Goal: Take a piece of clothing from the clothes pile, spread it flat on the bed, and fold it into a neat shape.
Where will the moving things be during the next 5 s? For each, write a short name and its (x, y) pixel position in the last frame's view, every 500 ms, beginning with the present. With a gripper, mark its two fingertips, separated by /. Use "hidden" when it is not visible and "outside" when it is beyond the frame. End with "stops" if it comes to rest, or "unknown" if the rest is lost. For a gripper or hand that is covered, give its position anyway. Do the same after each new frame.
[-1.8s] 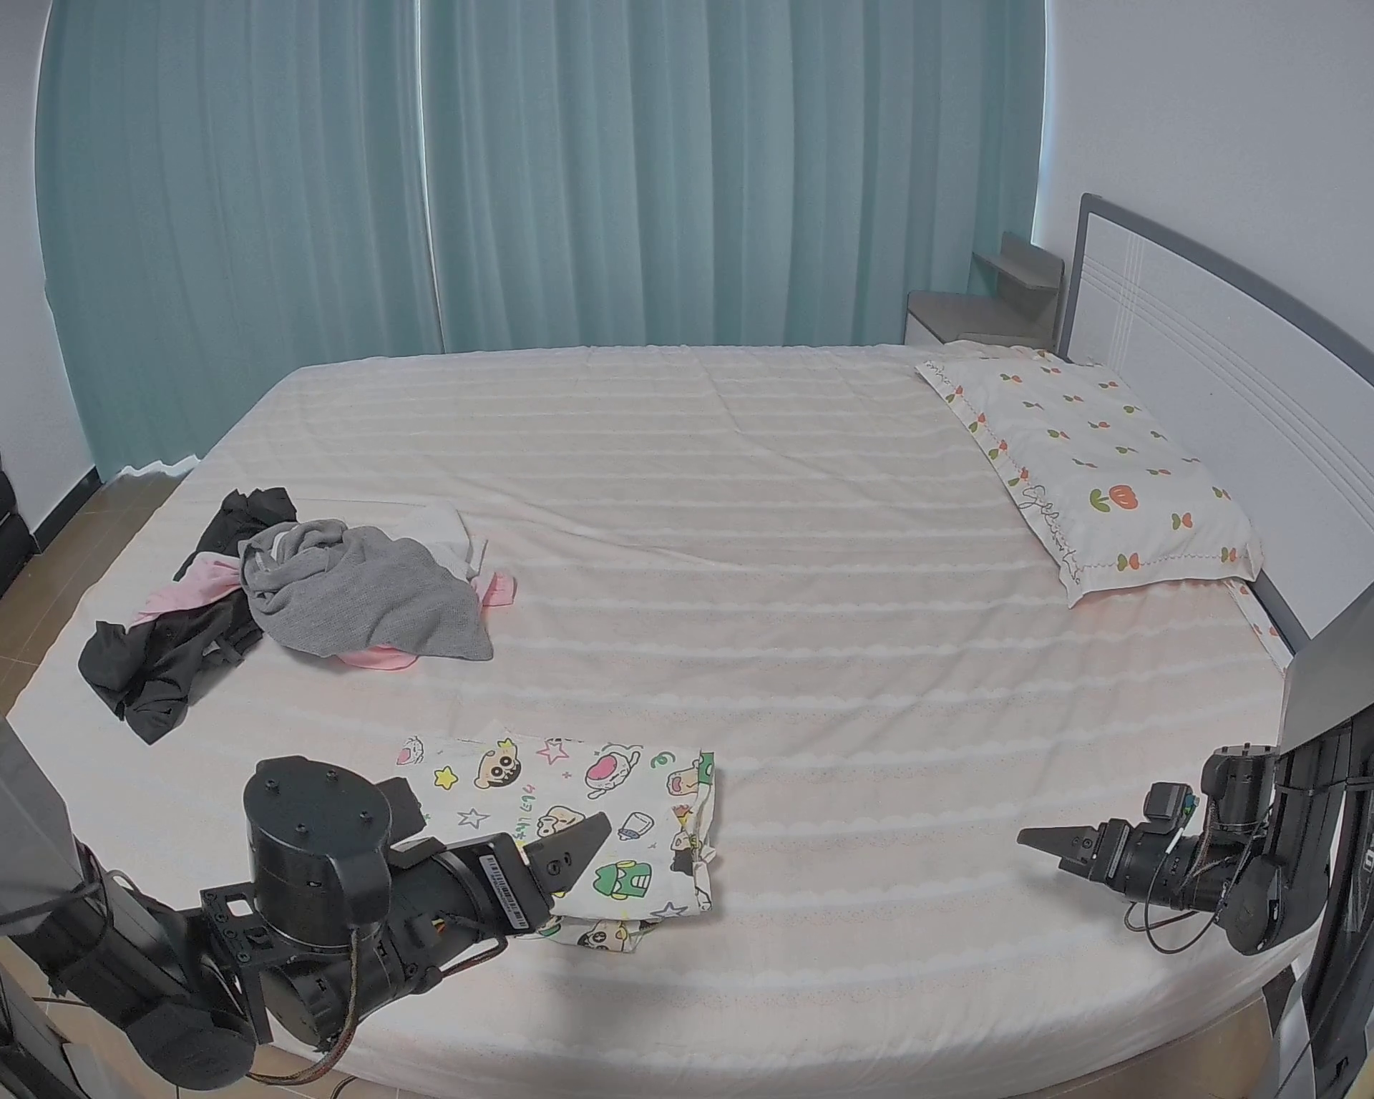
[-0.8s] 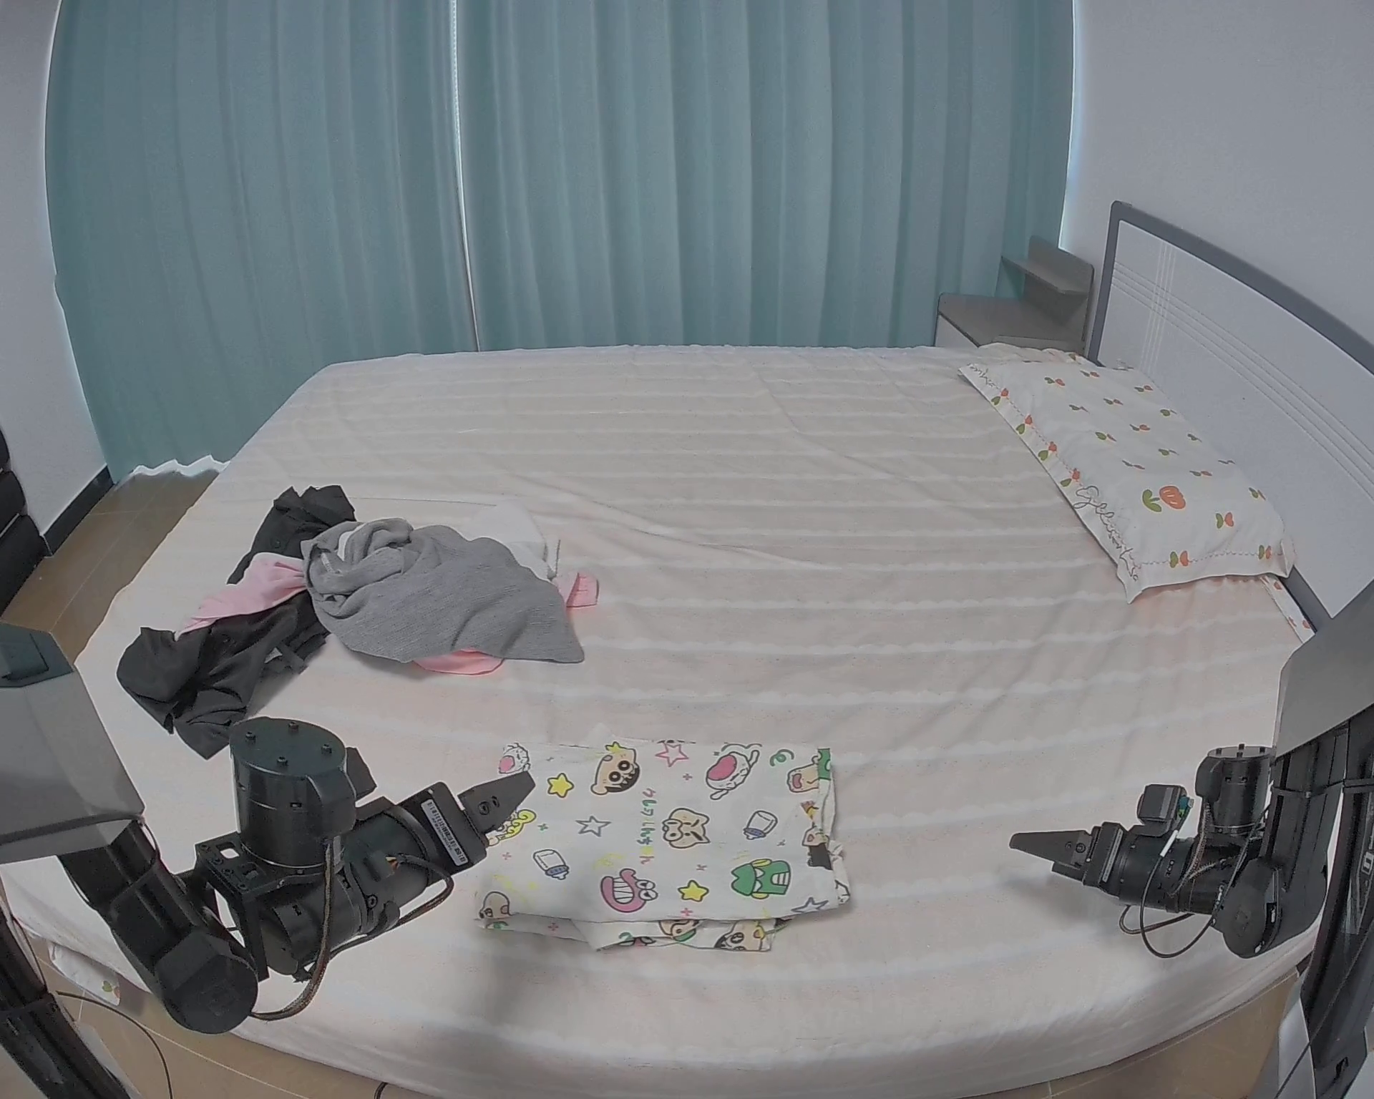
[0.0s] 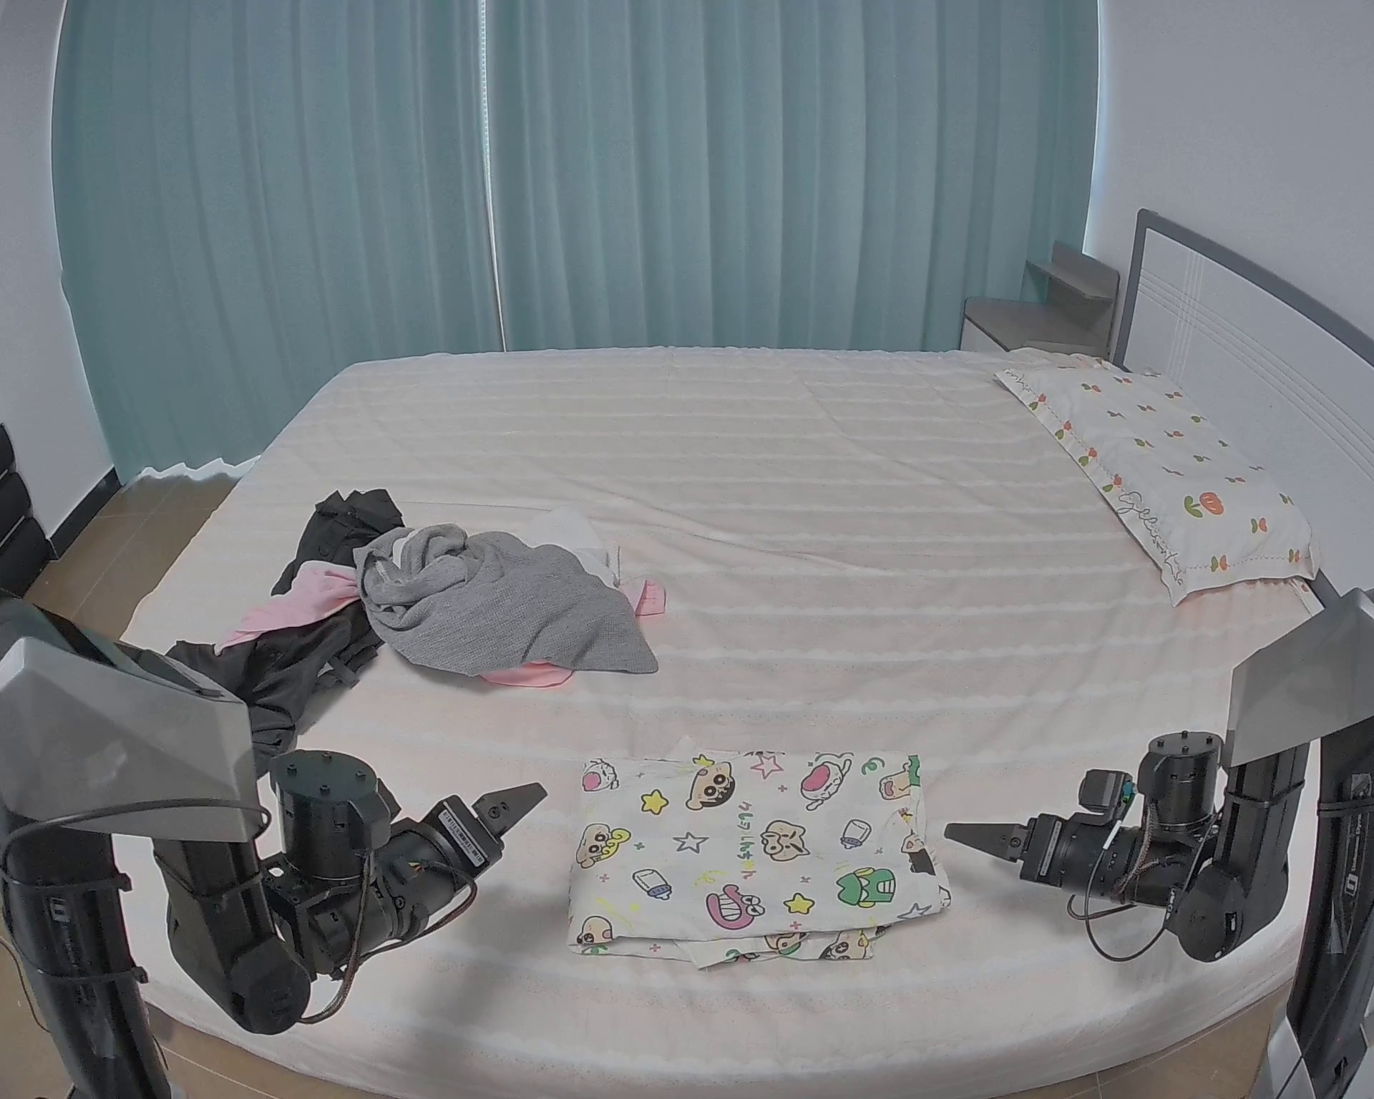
robot's left gripper: (475, 849)/(539, 792) (479, 894)/(544, 841) stops
robot's right gripper: (946, 829)/(997, 845) (901, 860)/(956, 869) (901, 878)/(907, 879) (932, 879)/(935, 879) (947, 895)/(950, 895) (928, 875)/(982, 880) (899, 716)/(951, 740) (871, 734)/(922, 761) (868, 750)/(918, 776) (892, 761)/(894, 762) (908, 727)/(910, 729)

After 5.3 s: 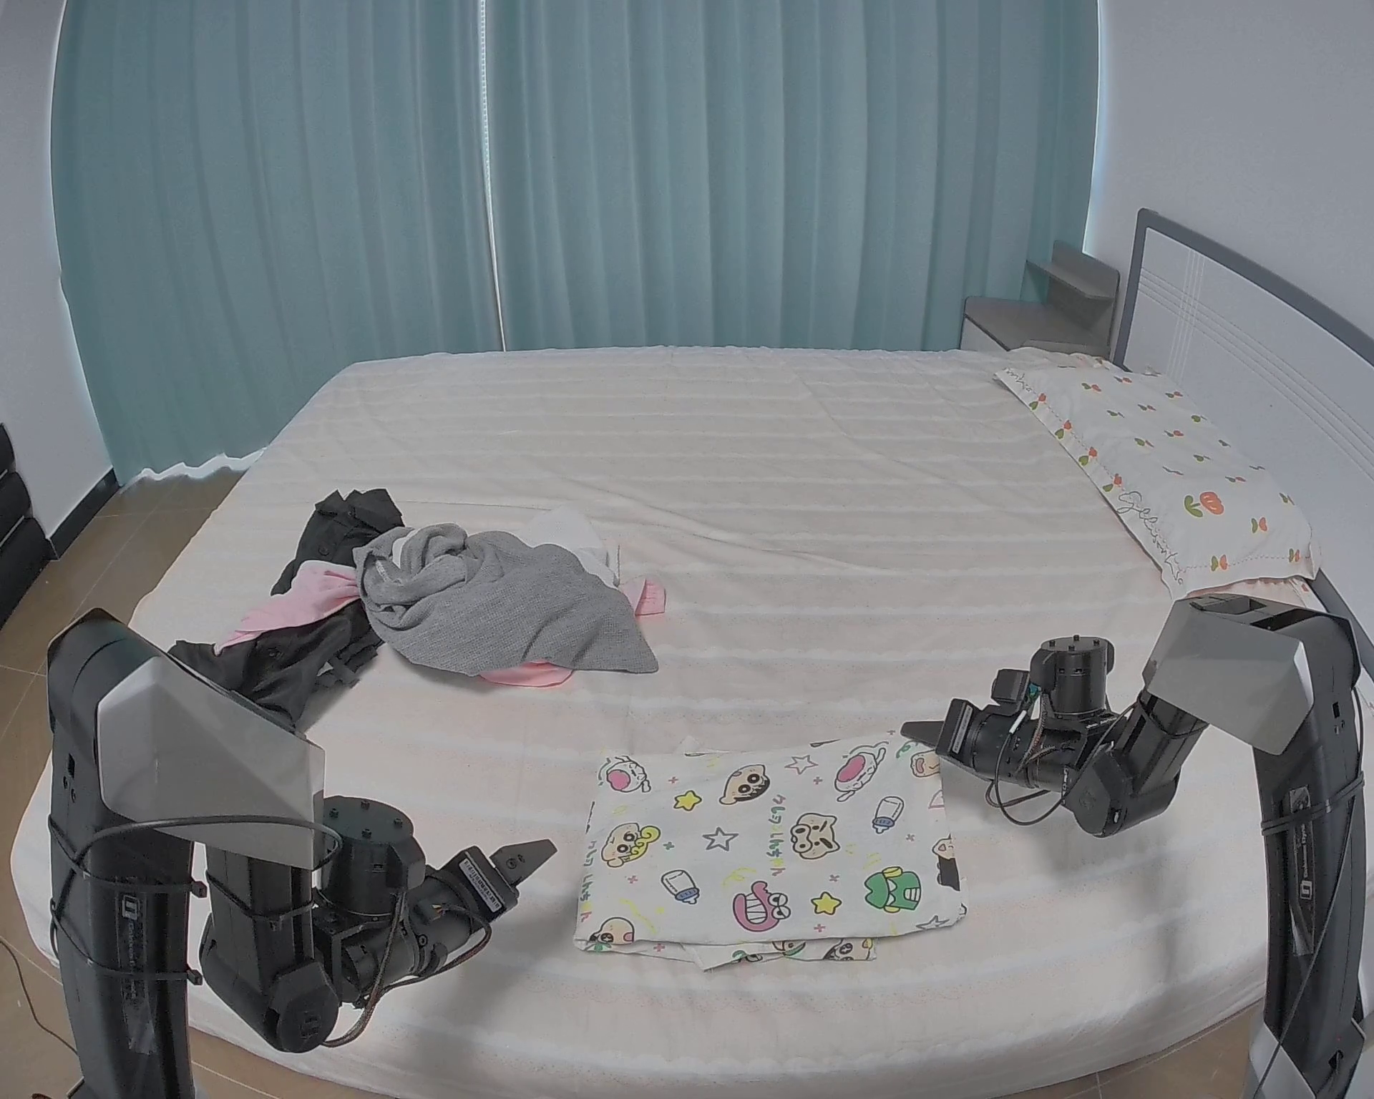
robot's left gripper: (480, 898)/(547, 847) (481, 896)/(548, 844) (492, 845)/(568, 807) (556, 821)/(640, 795) (606, 837)/(692, 822) (645, 838)/(654, 836) (633, 835)/(642, 833) (633, 824)/(643, 822) (622, 820)/(631, 817) (606, 804)/(612, 802) (598, 796)/(604, 794)
robot's right gripper: (908, 728)/(911, 729) (904, 721)/(949, 748) (910, 778)/(969, 805) (859, 822)/(925, 836) (826, 848)/(888, 852) (858, 844)/(862, 844) (862, 834)/(866, 834) (864, 831)/(868, 832) (866, 827)/(870, 827) stops

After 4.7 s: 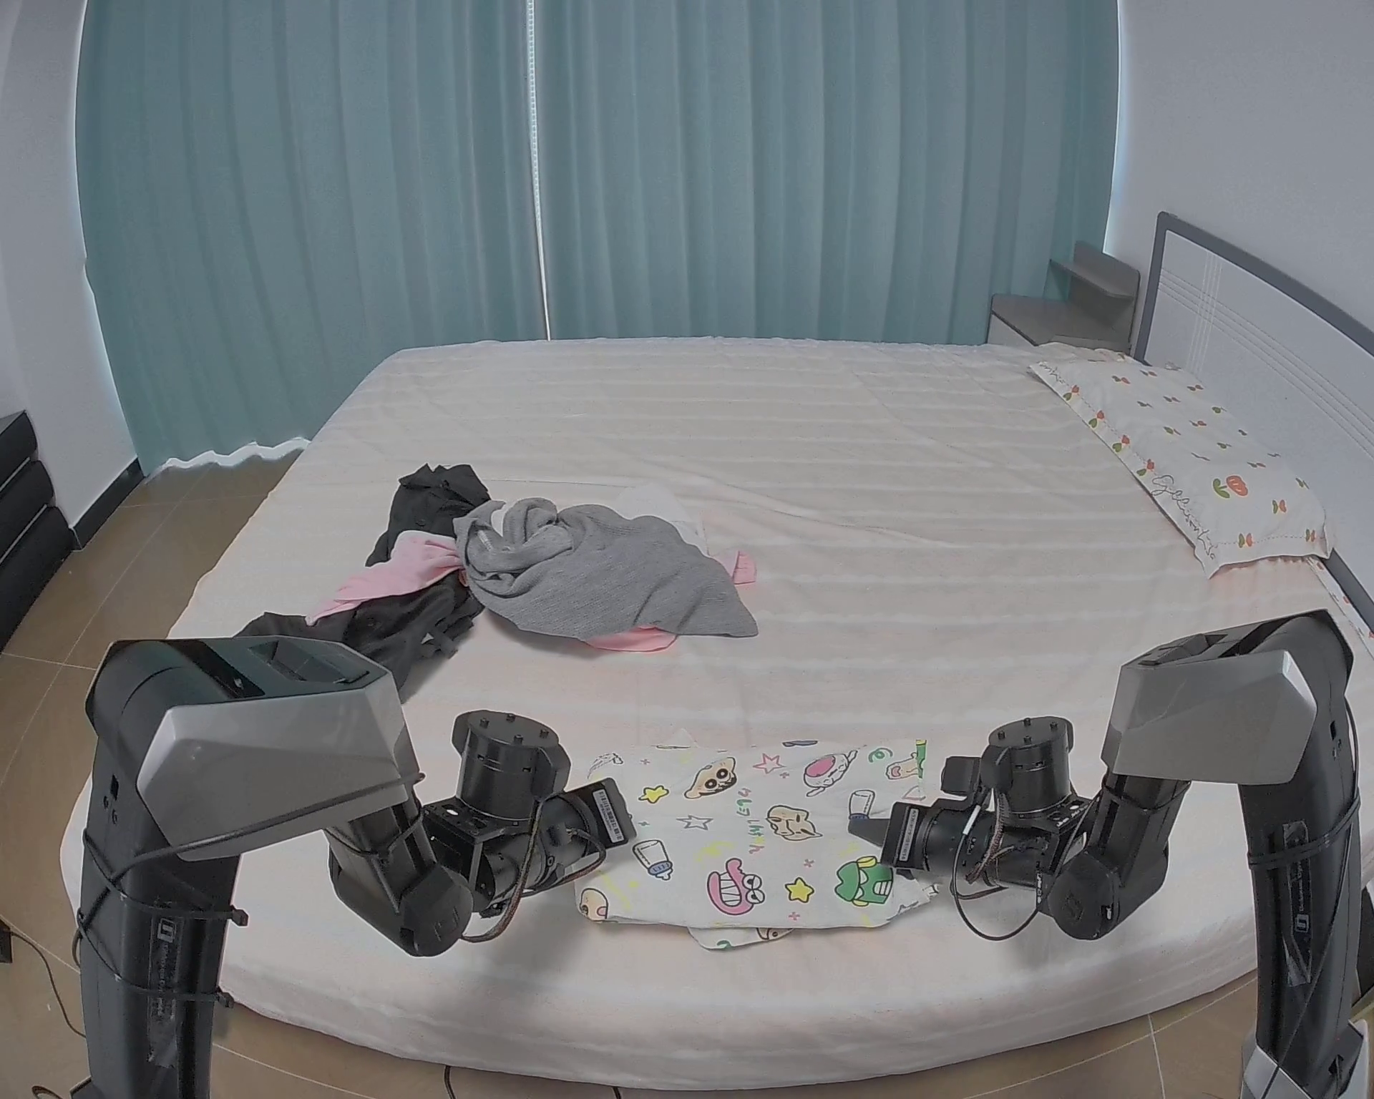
robot's left gripper: (600, 797)/(606, 795) (597, 800)/(603, 798) (601, 808)/(607, 806) (601, 806)/(607, 804) (552, 823)/(633, 798) (524, 771)/(602, 731) (468, 813)/(543, 763) (461, 827)/(530, 775) (464, 845)/(532, 795) stops
robot's right gripper: (861, 820)/(865, 821) (859, 821)/(863, 821) (860, 823)/(864, 823) (859, 822)/(863, 823) (842, 822)/(888, 829) (872, 858)/(941, 862) (914, 904)/(920, 903) (929, 908)/(933, 907) (963, 889)/(966, 888) (917, 917)/(982, 896) (911, 770)/(977, 791)

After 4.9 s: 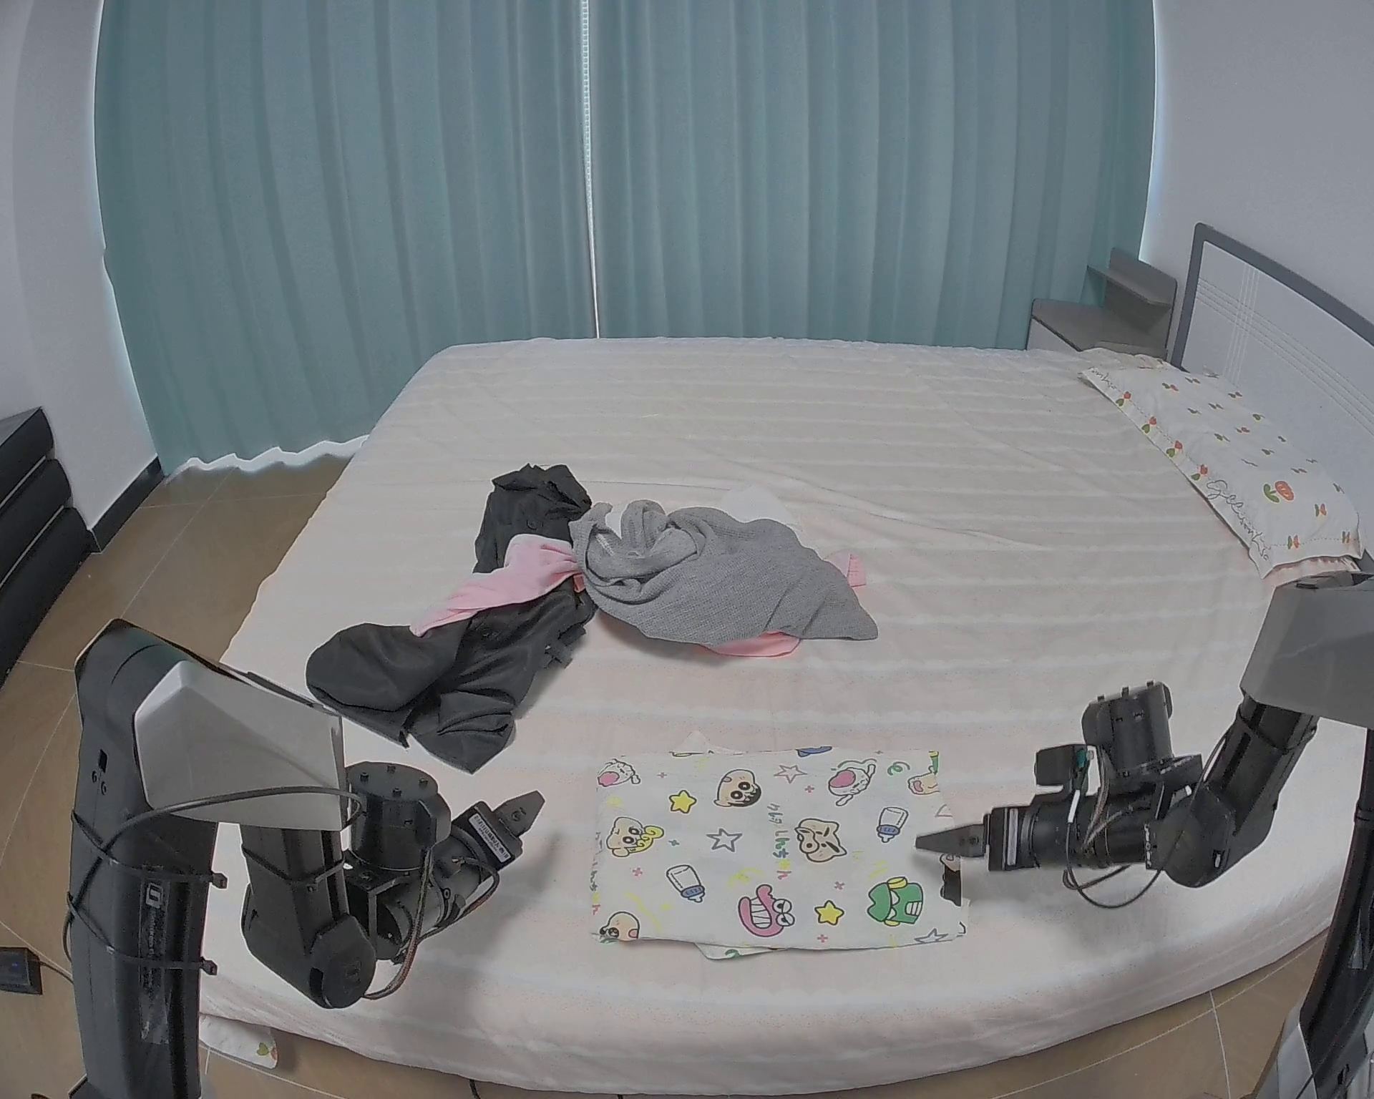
robot's left gripper: (466, 848)/(535, 799) (466, 842)/(534, 794) (467, 851)/(536, 804) (467, 851)/(536, 803) (432, 793)/(505, 748) (301, 687)/(385, 643) (144, 708)/(238, 695) outside/(76, 828) outside (19, 882)/(120, 932) (67, 904)/(165, 972)
robot's right gripper: (918, 819)/(987, 823) (876, 745)/(937, 775) (903, 729)/(906, 731) (891, 718)/(930, 738) (944, 641)/(1007, 685) (1084, 589)/(1140, 637) (1248, 758)/(1287, 765) (1320, 876)/outside (1312, 904)/outside stops

